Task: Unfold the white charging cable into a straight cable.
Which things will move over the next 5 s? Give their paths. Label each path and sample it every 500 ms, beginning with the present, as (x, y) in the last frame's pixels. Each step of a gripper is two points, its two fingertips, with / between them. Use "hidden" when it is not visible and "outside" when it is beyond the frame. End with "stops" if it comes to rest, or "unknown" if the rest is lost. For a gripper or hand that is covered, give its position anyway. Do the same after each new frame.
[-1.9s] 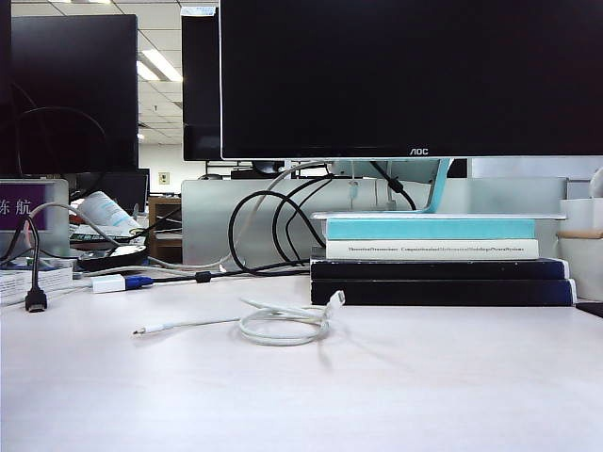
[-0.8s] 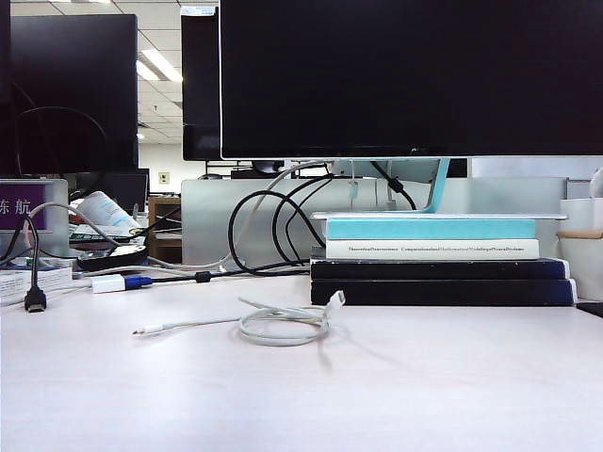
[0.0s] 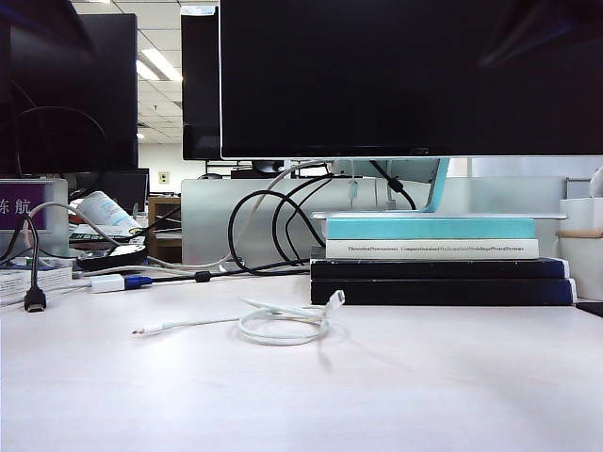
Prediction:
white charging cable: (270, 322) (270, 322) (270, 322) (270, 322) (270, 322) (270, 322) (270, 322) (277, 321) (289, 321) (294, 156) (320, 25)
robot's left gripper: (91, 58)/(92, 57) (129, 160)/(132, 158) (147, 184)/(185, 166) (131, 250)/(189, 228) (165, 243)/(229, 208) (167, 242)/(231, 205) (160, 245)/(224, 209) (154, 246)/(219, 213) (151, 228)/(208, 208) (128, 117)/(180, 87) (147, 27)/outside
robot's right gripper: (487, 64)/(489, 65) (432, 140)/(434, 141) (403, 173)/(405, 175) (349, 247)/(385, 272) (310, 272)/(356, 289) (279, 309)/(328, 315) (283, 320)/(328, 316) (305, 325)/(326, 323) (310, 320)/(312, 319) (310, 144)/(312, 145) outside

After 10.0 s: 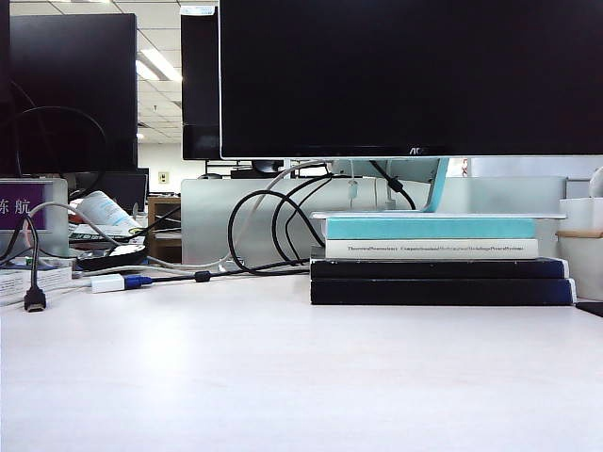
robot's left gripper: outside outside outside outside outside outside outside outside (193, 25)/outside outside outside

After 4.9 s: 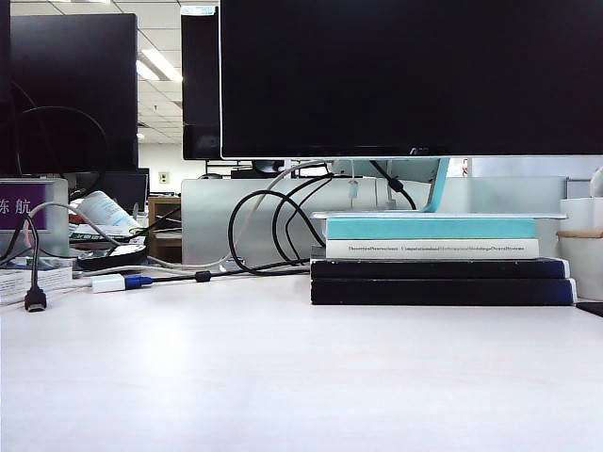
white charging cable: hidden hidden hidden hidden hidden (259, 51) (258, 8) hidden (349, 80) (217, 216) (217, 235)

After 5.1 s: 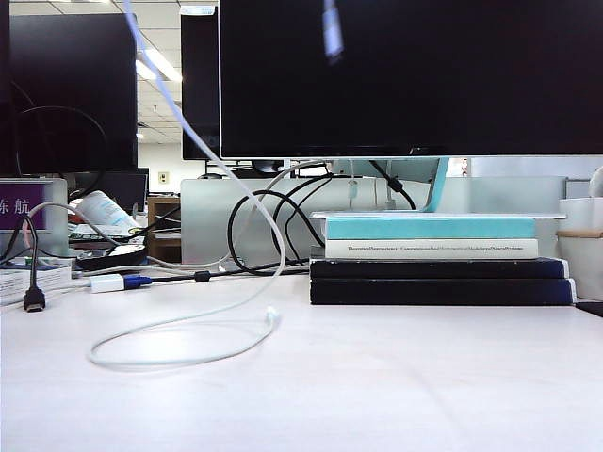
white charging cable: (217, 235) (219, 244) (255, 245) (322, 248) (348, 318) (340, 352) stops
robot's left gripper: outside outside outside outside (173, 7)/outside outside (110, 34)/outside (77, 114)/(93, 94) outside outside outside
robot's right gripper: outside outside outside outside outside outside (553, 168)/outside (532, 79)/(592, 102) outside outside outside

